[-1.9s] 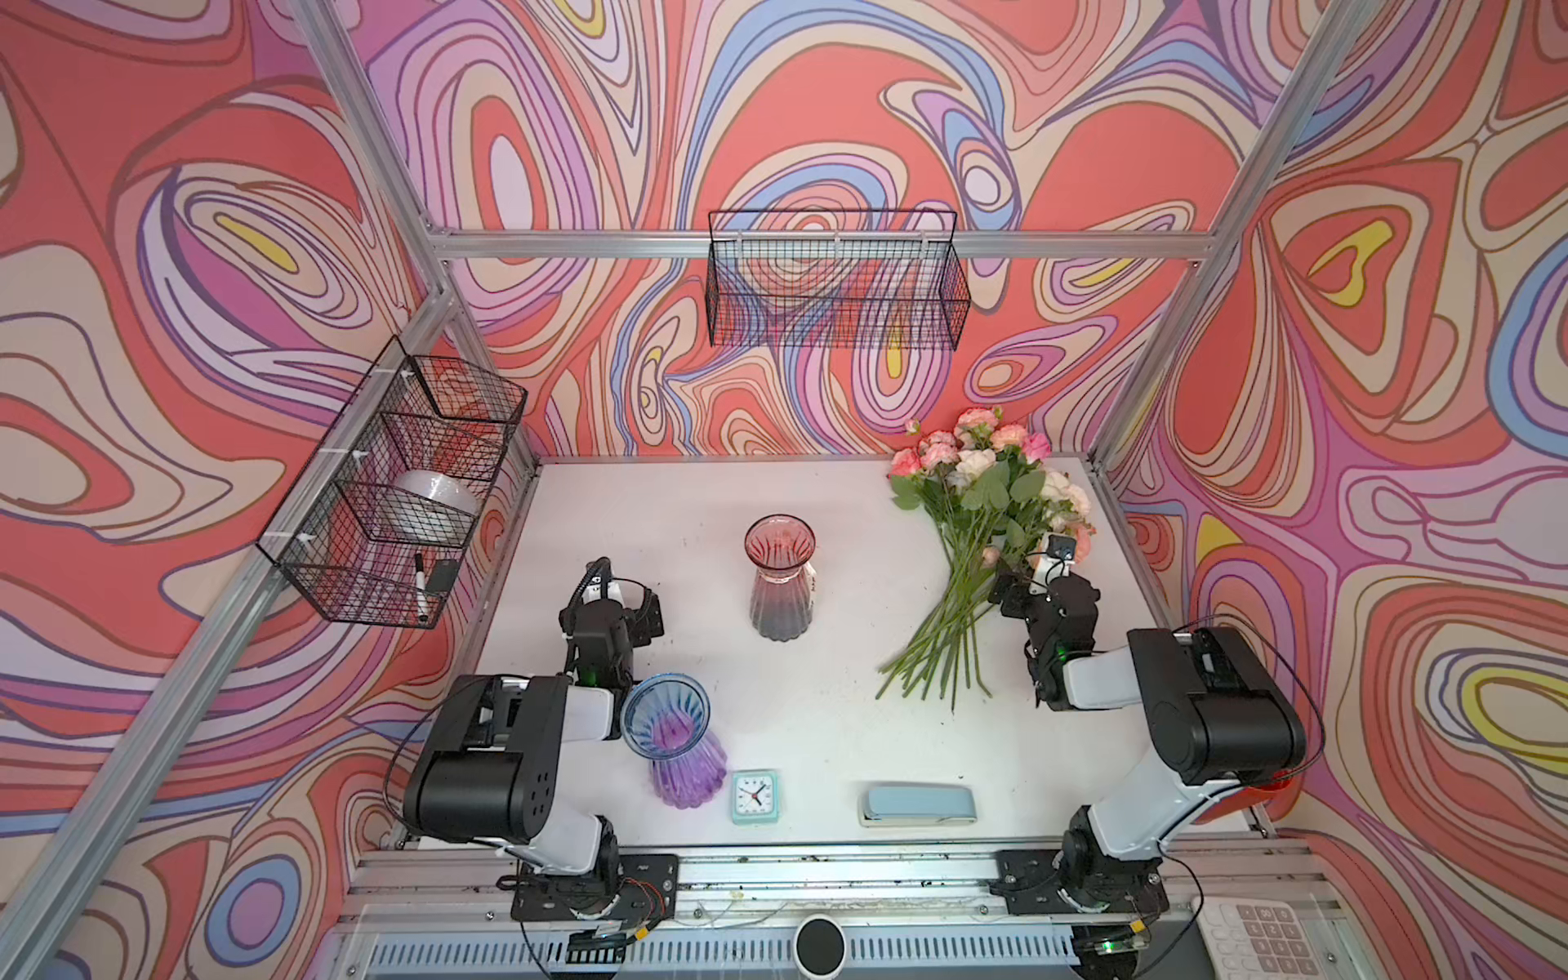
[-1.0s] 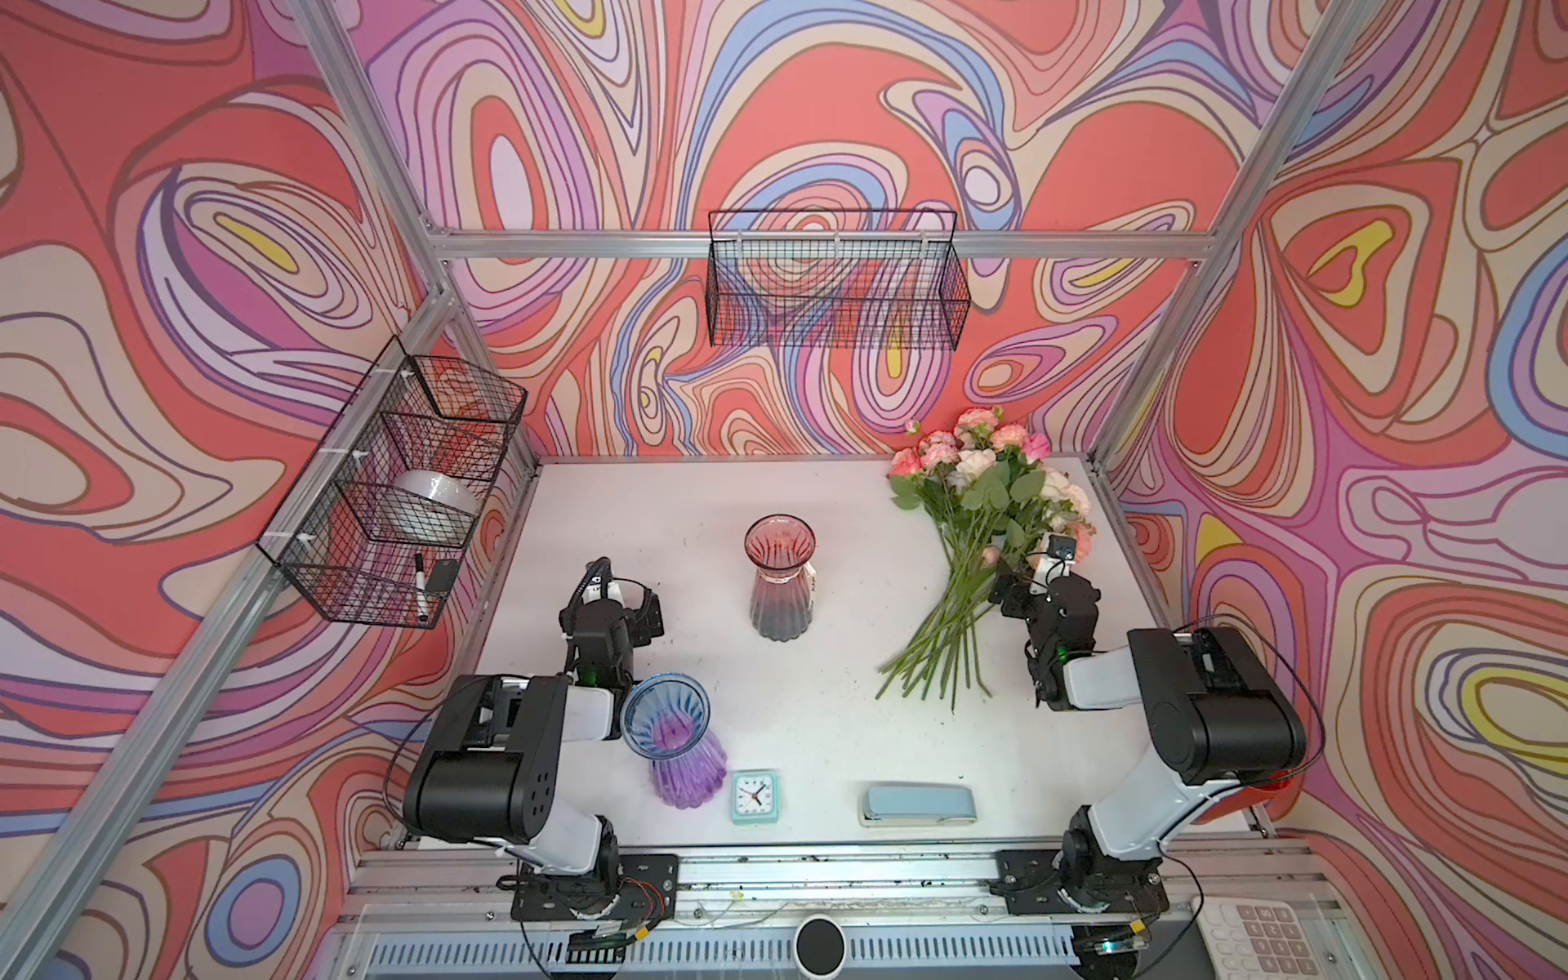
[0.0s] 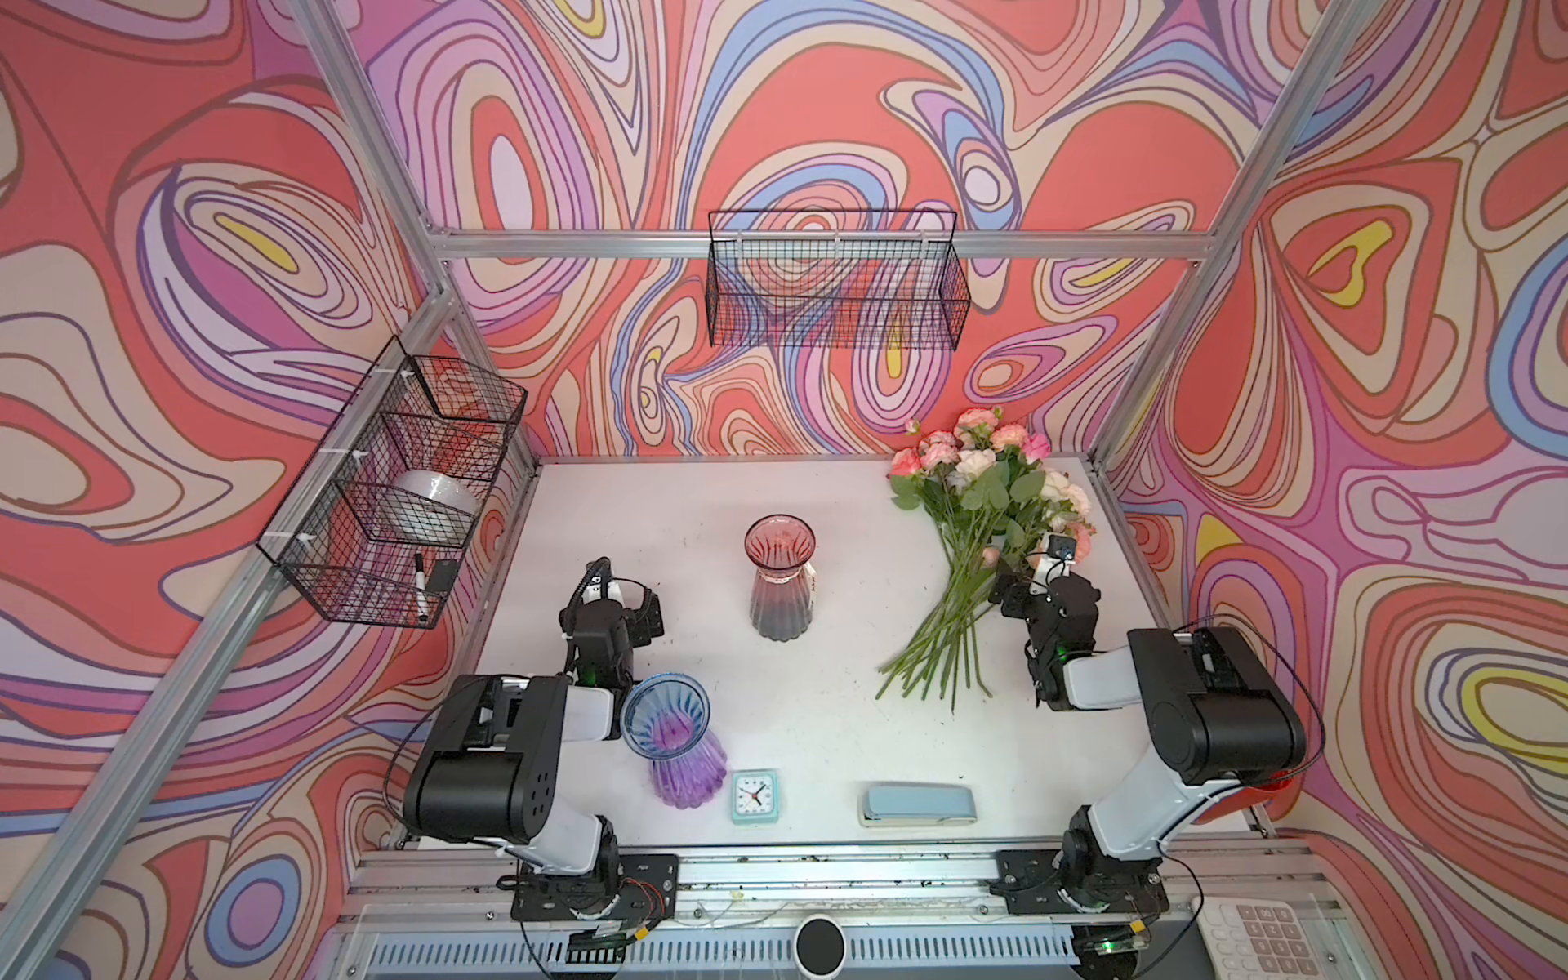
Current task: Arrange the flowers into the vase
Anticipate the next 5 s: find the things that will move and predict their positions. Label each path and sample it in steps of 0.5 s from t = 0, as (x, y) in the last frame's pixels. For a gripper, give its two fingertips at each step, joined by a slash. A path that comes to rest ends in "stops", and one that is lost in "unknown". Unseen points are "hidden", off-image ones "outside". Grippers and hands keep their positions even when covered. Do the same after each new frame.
blue and purple glass vase: (674, 740) (674, 740) (674, 740) (674, 740) (674, 740) (671, 739) (659, 717) (647, 629) (644, 580) (643, 572) (636, 564)
robot's left gripper: (585, 598)/(646, 589) (570, 579)/(632, 566) (512, 535)/(570, 492) (558, 569)/(611, 525) (593, 616)/(643, 580) (590, 627)/(643, 592) (572, 609)/(627, 575) (568, 615)/(625, 581) (563, 612)/(622, 579) (557, 621)/(610, 582) (565, 604)/(615, 563)
robot's right gripper: (999, 561)/(1054, 569) (1001, 548)/(1058, 556) (1030, 507)/(1076, 541) (905, 557)/(950, 567) (729, 691)/(770, 651) (674, 707)/(709, 671) (661, 683)/(665, 679) (655, 589)/(659, 587) (668, 539)/(671, 539) (658, 535)/(665, 534) (634, 523)/(653, 519)

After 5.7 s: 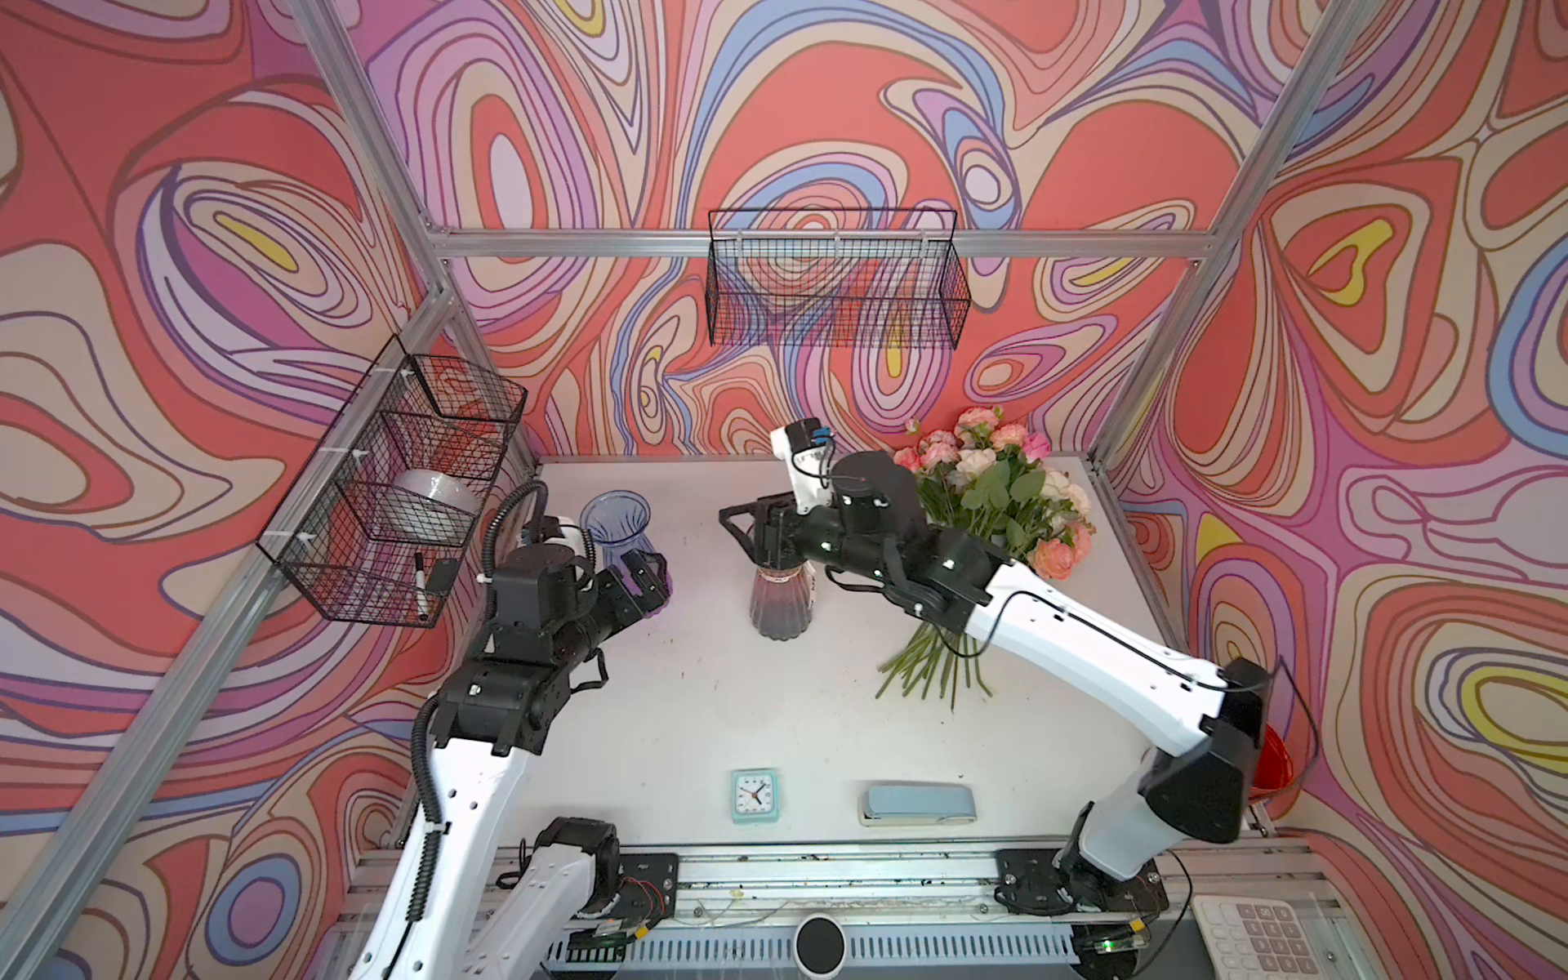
pink rose: (997, 529) (997, 529) (997, 529) (997, 530) (998, 529) (970, 490) (878, 427) (786, 365) (768, 392) (774, 446) (775, 468)
robot's left gripper: (605, 594)/(661, 560) (680, 645)/(736, 626) (693, 654)/(747, 636) (697, 653)/(751, 635) (700, 655)/(753, 636) (704, 640)/(757, 621) (683, 637)/(738, 619) (675, 644)/(731, 625) (676, 644)/(733, 626) (682, 643)/(738, 626) (692, 649)/(746, 633)
robot's right gripper: (722, 515)/(756, 505) (939, 556)/(969, 568) (955, 557)/(976, 568) (967, 566)/(971, 567) (973, 574)/(973, 574) (985, 551)/(985, 551) (820, 456)/(820, 456) (754, 419)/(754, 419) (753, 483)/(767, 478) (802, 498)/(832, 491) (948, 564)/(969, 574)

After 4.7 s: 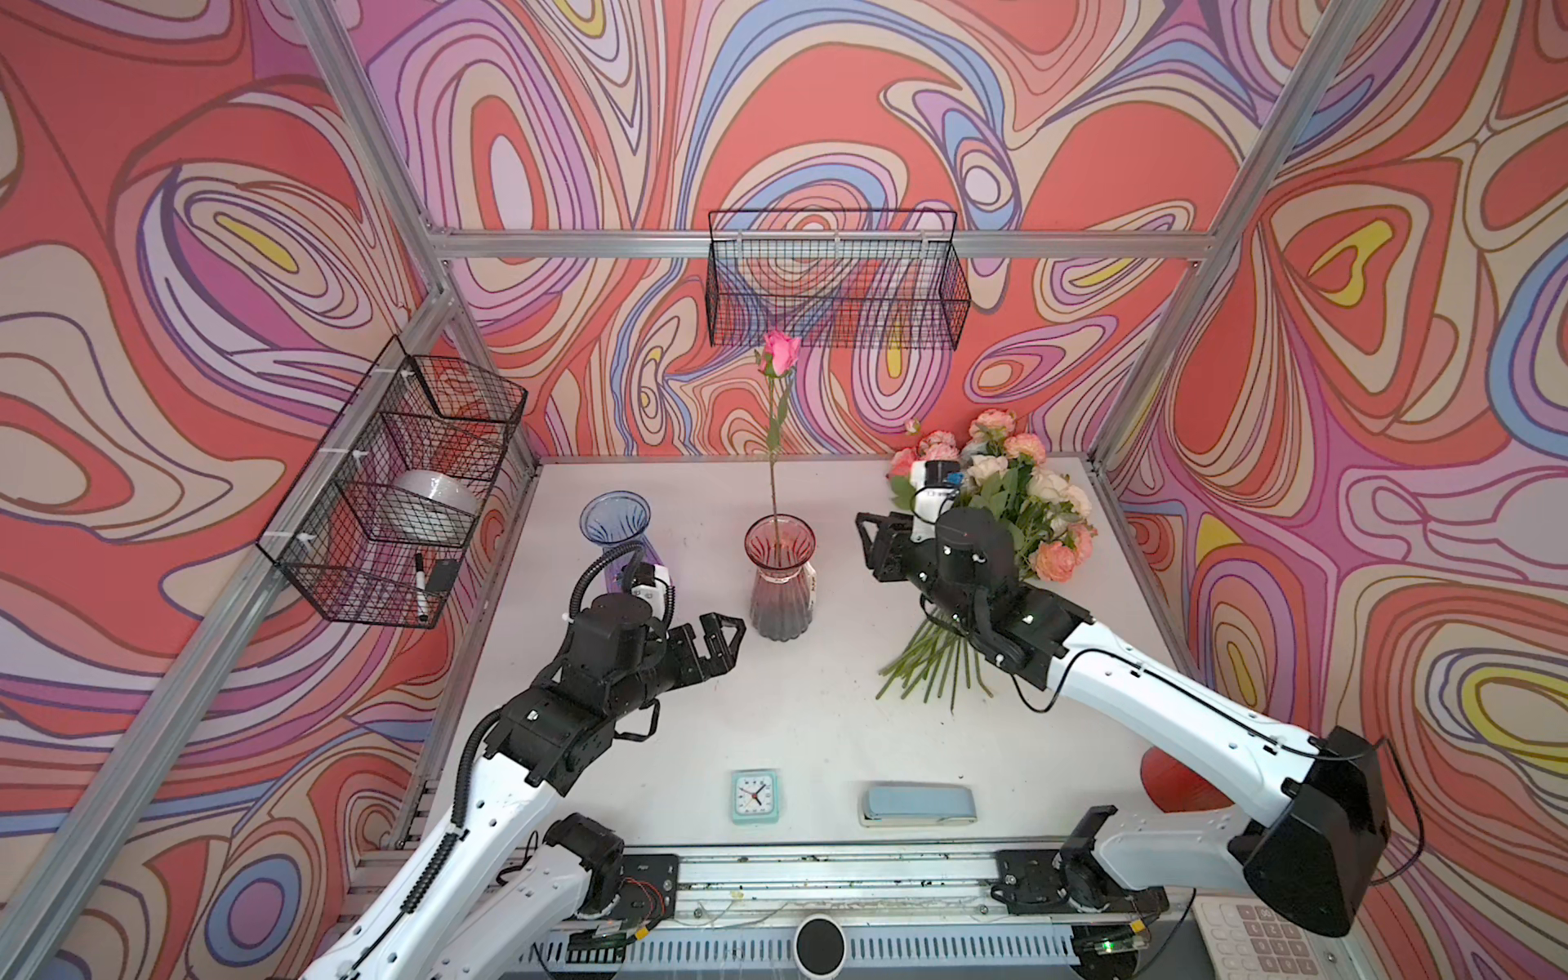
cream white rose: (1004, 568) (1004, 568) (1004, 568) (1000, 570) (1000, 563) (998, 570) (992, 586) (992, 587) (995, 581) (1036, 519) (882, 497)
robot's left gripper: (687, 642)/(742, 626) (694, 653)/(748, 636) (695, 655)/(749, 638) (698, 653)/(751, 637) (699, 654)/(752, 637) (701, 654)/(754, 638) (702, 655)/(754, 638) (702, 655)/(754, 638) (702, 655)/(755, 638) (707, 627)/(758, 615) (757, 581)/(782, 592)
robot's right gripper: (858, 516)/(887, 517) (961, 565)/(978, 574) (985, 565)/(997, 573) (994, 581)/(1001, 586) (1002, 575)/(1002, 575) (1002, 550)/(1022, 563) (996, 584)/(1008, 591) (994, 599)/(1000, 601) (1003, 591)/(1004, 591) (1022, 535)/(1022, 535) (874, 540)/(875, 540)

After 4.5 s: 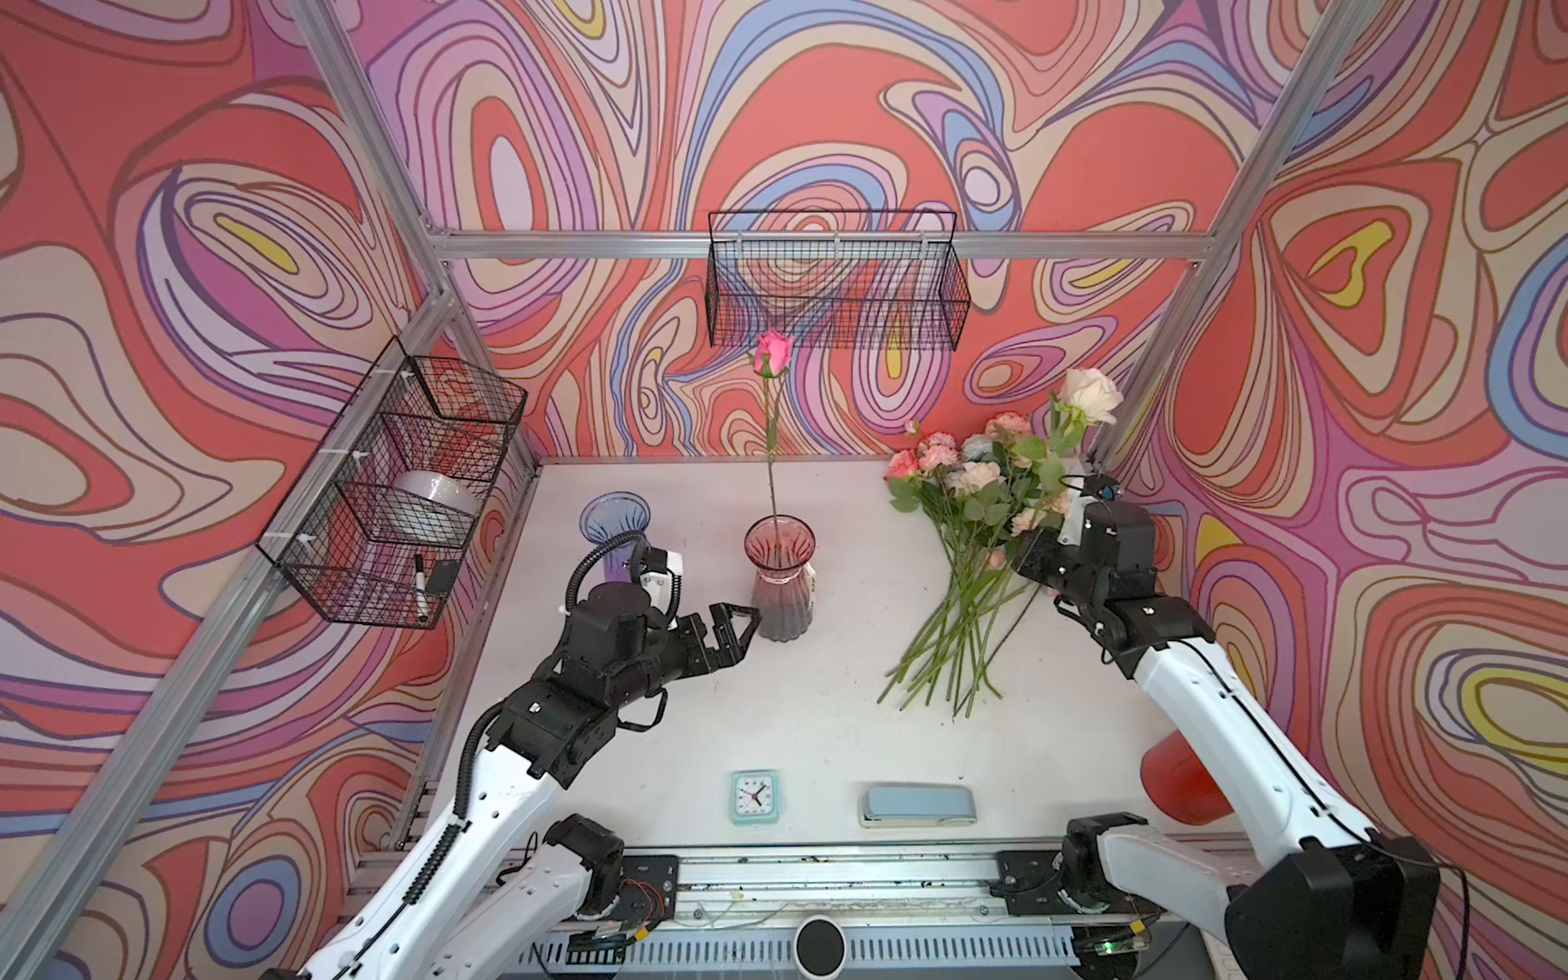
cream white rose: (1036, 519) (882, 497) (801, 480) (791, 475) (740, 350) (753, 389) (766, 428) (774, 452) stops
robot's left gripper: (707, 627)/(758, 615) (757, 581)/(782, 592) (792, 585)/(804, 601) (799, 591)/(800, 593) (767, 491)/(770, 492) (767, 419)/(771, 419) (772, 472)/(775, 473) (740, 486)/(777, 487) (690, 523)/(746, 517) (716, 629)/(762, 617) (724, 644)/(766, 633)
robot's right gripper: (1022, 535)/(1022, 535) (874, 540)/(875, 540) (791, 539)/(791, 539) (782, 538)/(786, 532) (879, 551)/(893, 538) (884, 569)/(898, 556) (892, 577)/(907, 564) (871, 582)/(893, 567) (877, 588)/(909, 589) (952, 593)/(975, 604) (956, 542)/(972, 551)

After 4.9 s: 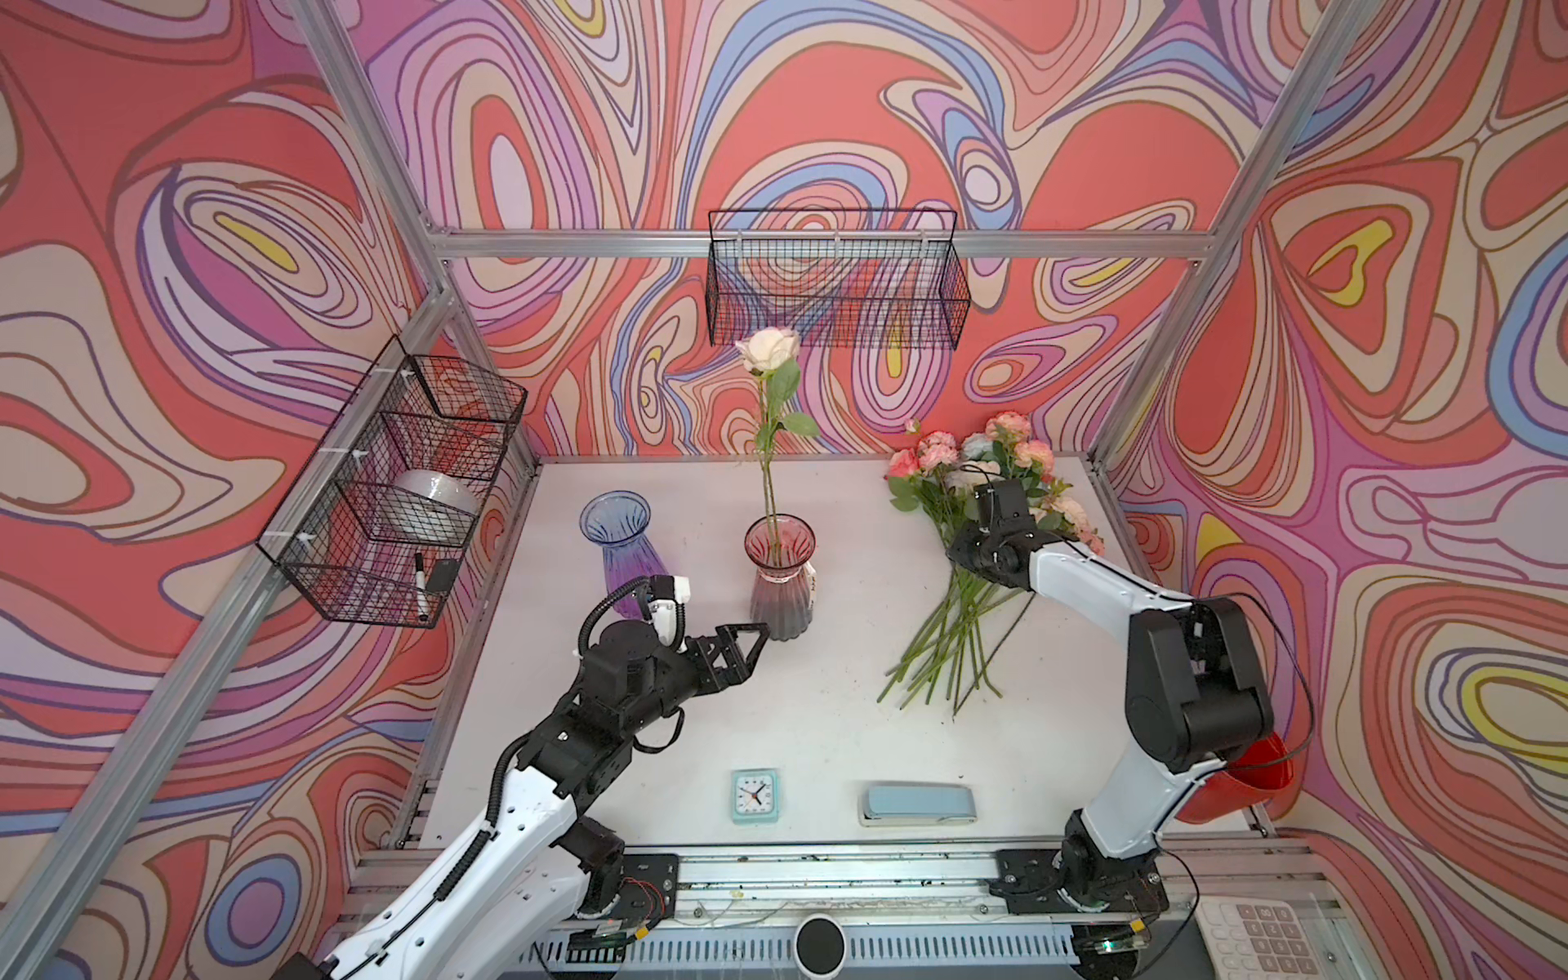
cream white rose: (951, 561) (951, 561) (951, 560) (959, 534) (907, 441) (814, 345) (767, 355) (746, 401) (739, 449) (750, 463) (743, 467)
robot's left gripper: (724, 640)/(767, 630) (724, 644)/(766, 633) (723, 645)/(766, 635) (723, 632)/(766, 623) (715, 619)/(759, 614) (709, 621)/(756, 615) (708, 622)/(754, 616) (708, 621)/(755, 614) (710, 610)/(760, 604) (709, 610)/(760, 605) (715, 632)/(764, 627)
robot's right gripper: (955, 547)/(973, 556) (961, 550)/(971, 556) (969, 553)/(969, 553) (977, 515)/(977, 515) (919, 455)/(919, 455) (811, 352)/(812, 352) (794, 325)/(794, 325) (745, 408)/(745, 408) (735, 484)/(759, 469) (812, 510)/(846, 499) (952, 562)/(968, 570)

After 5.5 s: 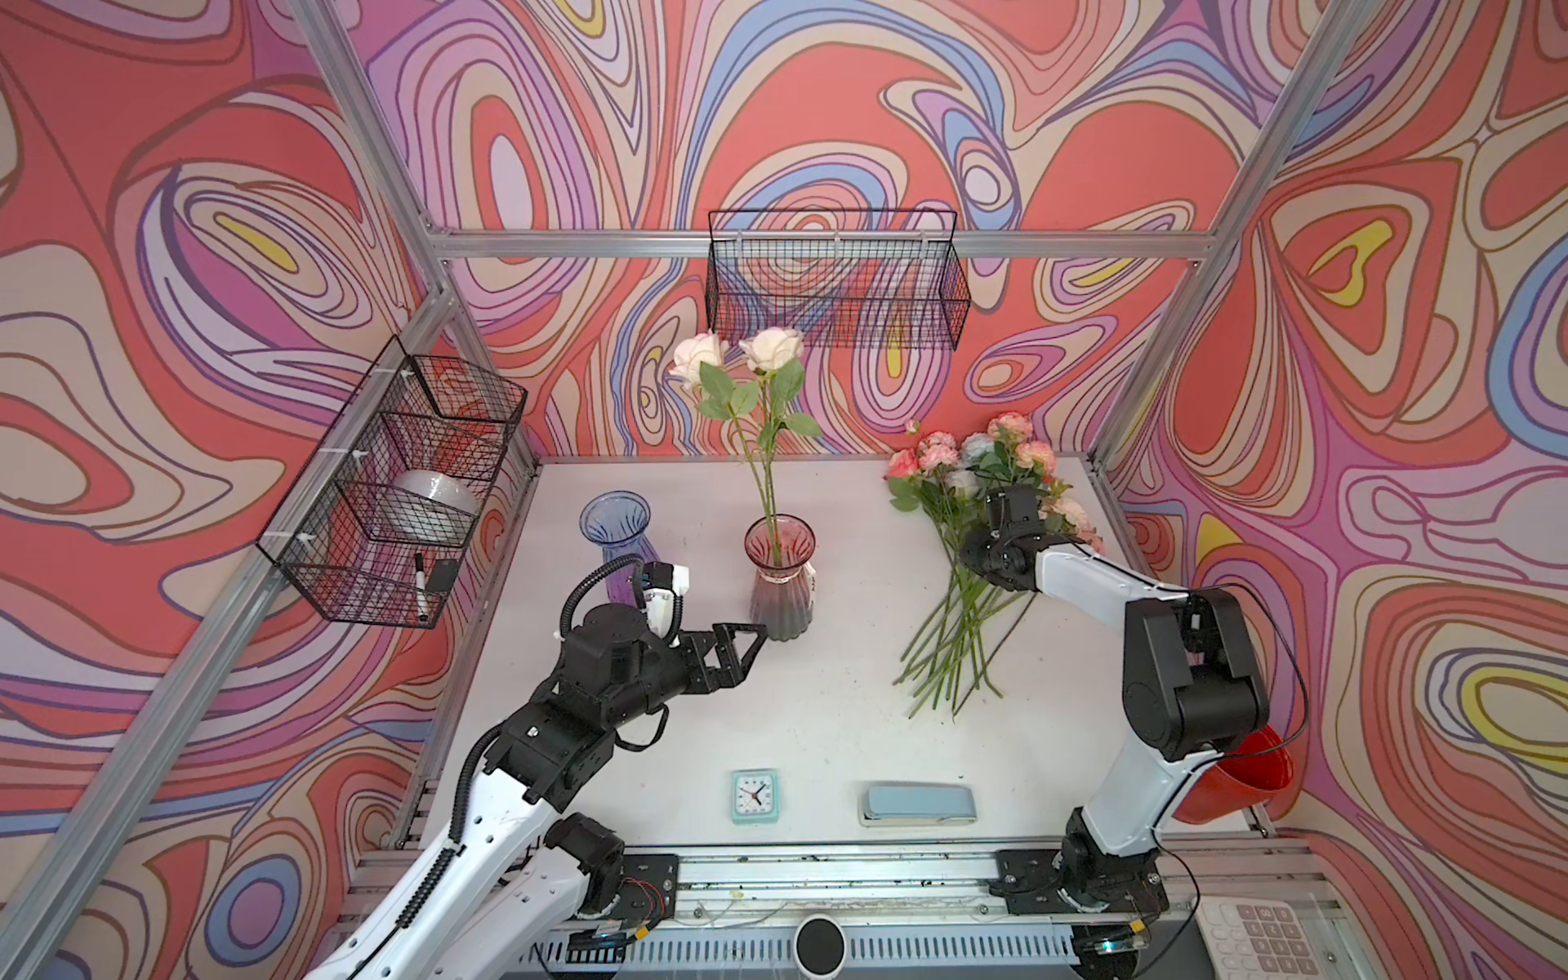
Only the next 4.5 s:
peach peony spray with bud: (987, 541) (984, 541) (992, 526) (992, 503) (886, 500) (754, 502) (733, 485) (722, 459) (691, 331) (756, 333)
robot's left gripper: (717, 637)/(765, 632) (717, 637)/(766, 632) (718, 637)/(766, 632) (726, 637)/(772, 631) (761, 606)/(791, 615) (789, 567)/(805, 581) (784, 560)/(797, 573) (792, 557)/(794, 559) (764, 425)/(768, 427) (784, 373)/(788, 374)
robot's right gripper: (970, 553)/(978, 559) (972, 571)/(976, 574) (987, 555)/(987, 555) (990, 549)/(990, 549) (891, 569)/(891, 569) (791, 632)/(791, 632) (784, 623)/(784, 623) (785, 621)/(795, 603) (847, 609)/(860, 586) (861, 609)/(876, 587)

